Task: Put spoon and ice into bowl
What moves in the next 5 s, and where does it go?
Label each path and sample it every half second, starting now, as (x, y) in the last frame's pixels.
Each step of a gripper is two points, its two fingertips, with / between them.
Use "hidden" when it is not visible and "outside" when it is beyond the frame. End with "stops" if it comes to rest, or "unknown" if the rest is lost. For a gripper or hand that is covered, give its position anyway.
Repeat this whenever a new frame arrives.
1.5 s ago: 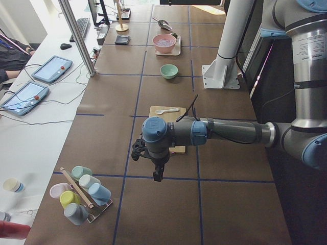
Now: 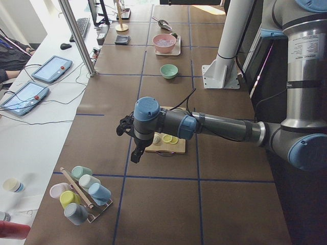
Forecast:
white plastic spoon: hidden hidden hidden hidden hidden (167, 111) (167, 111) (167, 111) (166, 107) (165, 101) (163, 95)
robot's left gripper: (138, 160)/(147, 145) (144, 145)/(151, 131) (152, 132)/(154, 118) (159, 120)/(159, 108) (166, 117)/(166, 106) (170, 116)/(170, 106) (171, 115)/(171, 106) (171, 114)/(171, 111) (171, 113)/(171, 111) (170, 110)/(170, 107) (166, 98)/(167, 96)

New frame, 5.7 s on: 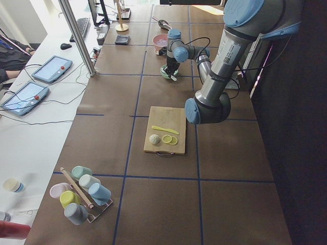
robot's left gripper: (169, 78)/(171, 77) (172, 75)/(174, 74) (170, 74)/(177, 71) (162, 77)/(171, 71) (147, 94)/(156, 86) (137, 120)/(144, 109) (142, 148)/(147, 133) (160, 169)/(162, 150) (163, 173)/(166, 155) stops
robot's right gripper: (171, 4)/outside (171, 4)/outside (171, 4)/outside (170, 3)/outside (169, 3)/outside (168, 3)/outside (168, 3)/outside (164, 4)/(163, 0) (161, 11)/(160, 8) (159, 26)/(159, 21) (162, 38)/(162, 33)

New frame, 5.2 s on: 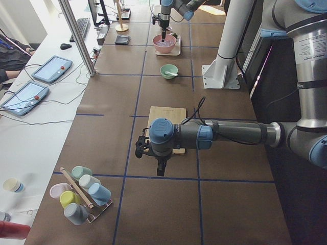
clear ice cube: (165, 43) (165, 43) (165, 43) (165, 45) (164, 53) (164, 61) (163, 67) (164, 70) (166, 72) (167, 74) (168, 75)
robot's right gripper: (163, 40)/(163, 35) (165, 43)/(164, 38) (165, 43)/(165, 40) (165, 42)/(165, 41) (163, 44)/(163, 43) (164, 57)/(165, 55) (163, 69)/(165, 67) (164, 69)/(166, 68) (166, 71)/(169, 67) (165, 69)/(171, 62) (156, 56)/(160, 49)

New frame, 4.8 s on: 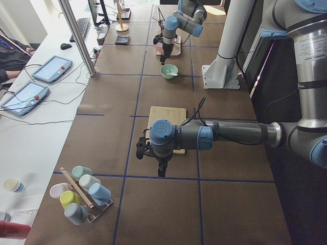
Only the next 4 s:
robot's left gripper: (164, 173)/(166, 154) (163, 177)/(166, 159) (164, 179)/(166, 161) (165, 180)/(167, 162) (168, 181)/(170, 162) (169, 181)/(171, 162) stops
robot's right gripper: (162, 63)/(167, 57) (150, 47)/(154, 40) (152, 31)/(153, 24) (159, 15)/(158, 9) (167, 5)/outside (174, 2)/outside stops

